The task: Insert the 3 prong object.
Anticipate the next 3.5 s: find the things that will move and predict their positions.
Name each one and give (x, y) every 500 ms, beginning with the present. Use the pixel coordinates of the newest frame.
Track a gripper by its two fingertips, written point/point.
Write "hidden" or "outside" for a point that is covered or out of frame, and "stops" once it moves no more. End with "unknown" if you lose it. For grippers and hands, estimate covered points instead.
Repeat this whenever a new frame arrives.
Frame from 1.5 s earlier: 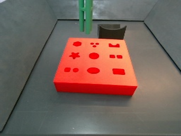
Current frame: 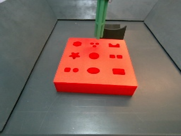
green three-prong peg: (101, 12) (99, 16) (97, 19) (99, 20) (96, 21) (97, 23) (96, 29) (94, 35)
robot gripper: outside outside (90, 8)/(105, 12) (92, 9)/(107, 13) (89, 10)/(104, 13) (90, 13)/(105, 16) (89, 19)/(103, 23) (87, 25)/(100, 29)

